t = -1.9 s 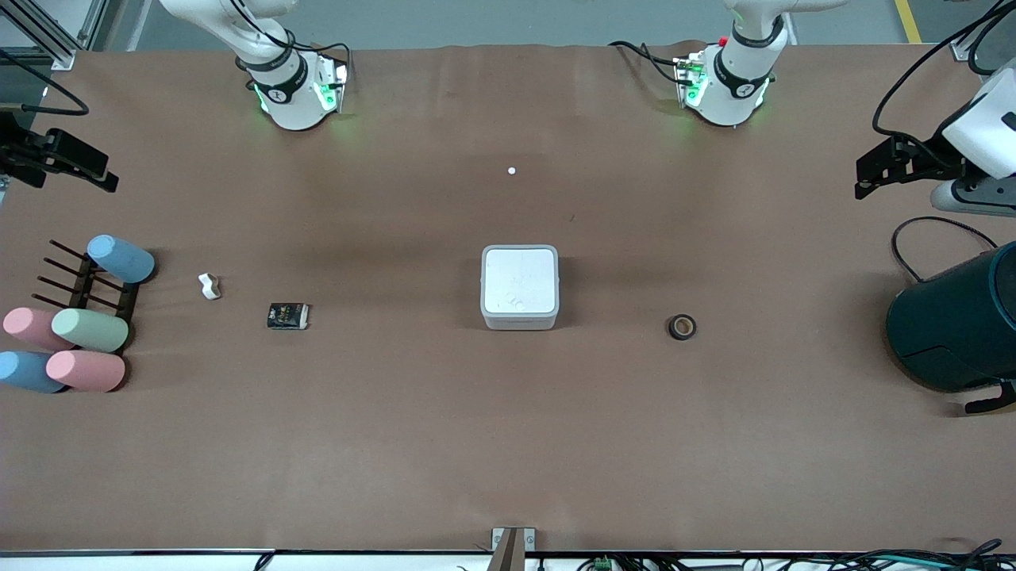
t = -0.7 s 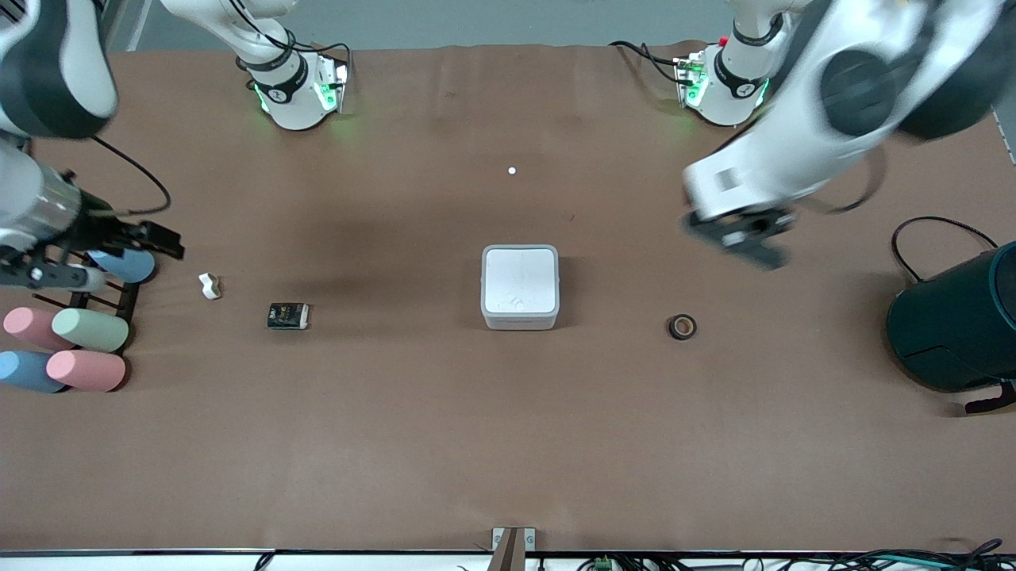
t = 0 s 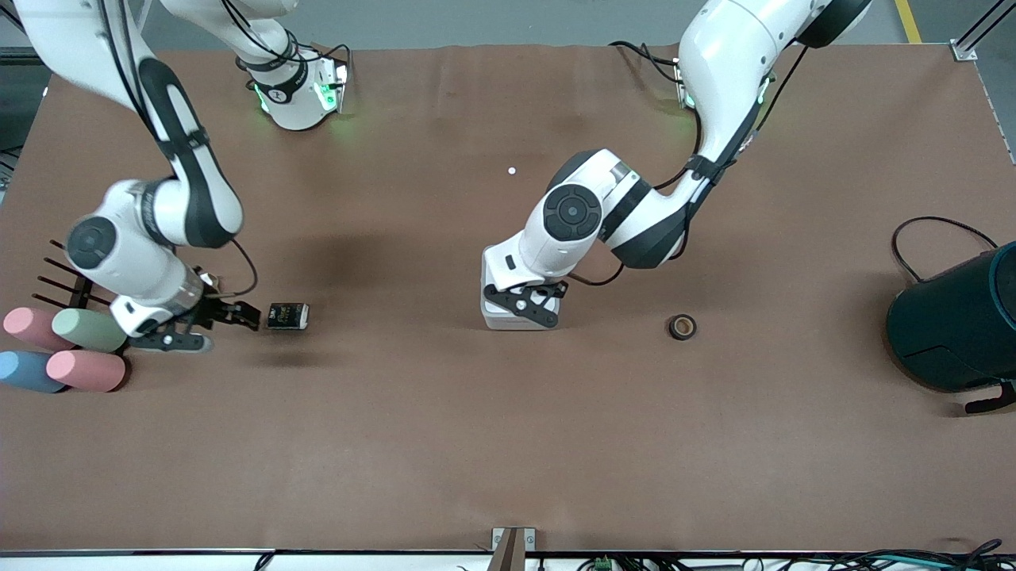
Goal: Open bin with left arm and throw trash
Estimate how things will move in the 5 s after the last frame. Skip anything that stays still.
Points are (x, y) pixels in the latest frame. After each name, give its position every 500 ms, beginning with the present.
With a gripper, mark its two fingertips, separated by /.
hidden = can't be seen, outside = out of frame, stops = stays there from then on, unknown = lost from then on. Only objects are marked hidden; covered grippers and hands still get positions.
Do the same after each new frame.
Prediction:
white bin lid: (519, 281) (519, 281) (519, 276) (519, 248) stops
small black packet: (287, 316) (287, 316) (287, 316) (287, 316) (287, 316) (287, 316) (282, 308) (334, 320) (472, 310) (506, 295) (507, 292)
robot's left gripper: (524, 287)/(524, 288) (507, 297)/(507, 297) (505, 308)/(505, 308) (572, 306)/(573, 306) (635, 316)/(648, 325) (668, 321)/(702, 346) (661, 316)/(695, 342) (668, 318)/(694, 340) (672, 323)/(691, 339) (636, 324)/(657, 338) (568, 299)/(592, 311)
robot's right gripper: (210, 324)/(252, 326) (237, 331)/(278, 332) (243, 324)/(283, 326) (262, 323)/(301, 326) (271, 314)/(309, 317) (278, 314)/(306, 317) (282, 309)/(291, 310) (335, 323)/(344, 328) (476, 318)/(484, 324) (505, 296)/(518, 306) (488, 277)/(520, 298)

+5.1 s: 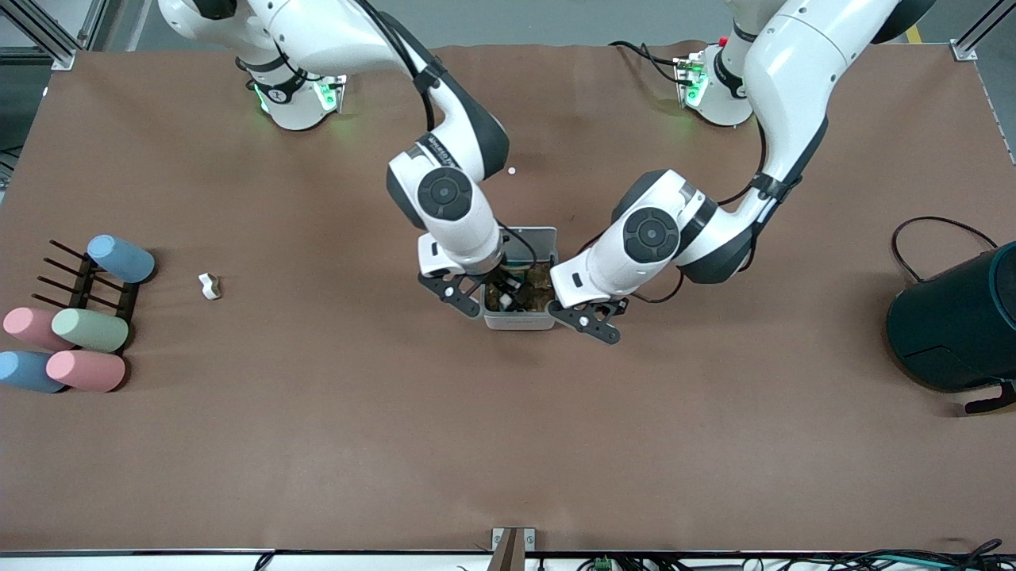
crumpled white scrap: (208, 285) (208, 285) (208, 285) (208, 285) (208, 285) (208, 285) (208, 285) (207, 287) (203, 292) (272, 295) (410, 312)
robot's left gripper: (564, 298)/(587, 309) (537, 286)/(561, 297) (537, 287)/(561, 297) (534, 285)/(558, 295) (531, 283)/(561, 296) (535, 285)/(577, 303) (639, 272)/(694, 285) (798, 235)/(866, 247) (858, 228)/(924, 231) (866, 192)/(934, 193) (864, 197)/(934, 198)
robot's right gripper: (483, 277)/(516, 298) (439, 273)/(474, 296) (356, 264)/(395, 287) (211, 302)/(253, 315) (190, 295)/(232, 296) (177, 290)/(218, 285) (190, 289)/(229, 283) (203, 288)/(226, 284) (201, 292)/(210, 291) (265, 297)/(275, 300) (431, 307)/(439, 313)

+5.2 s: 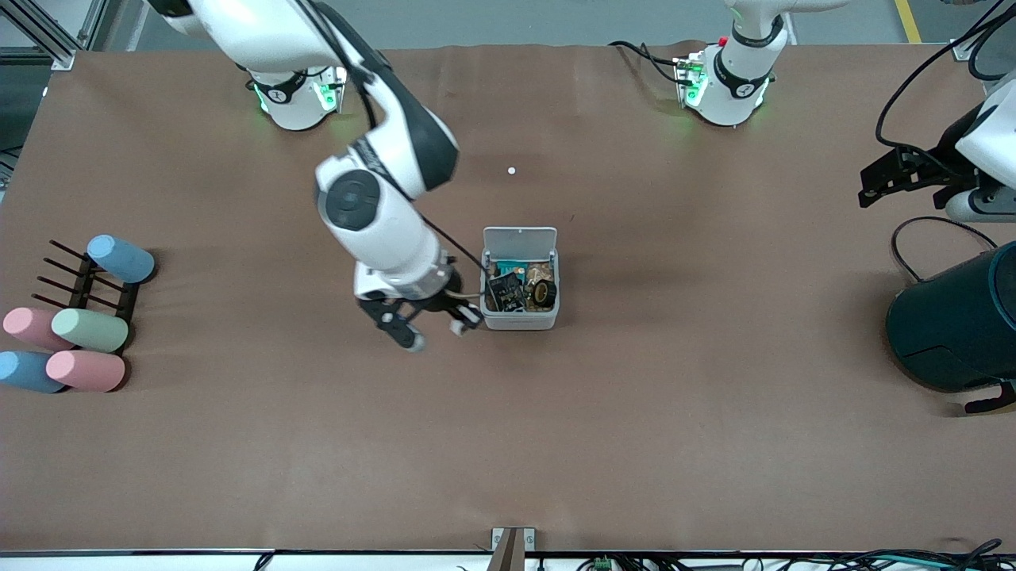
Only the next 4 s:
crumpled white scrap: (460, 320) (486, 310) (512, 299) (521, 293) stops
robot's right gripper: (465, 318)/(473, 324) (515, 299)/(523, 305) (517, 291)/(527, 298) (498, 286)/(528, 306) (458, 273)/(495, 303) (308, 268)/(338, 310) (121, 231)/(167, 257) outside/(54, 146) (21, 177)/(89, 172)

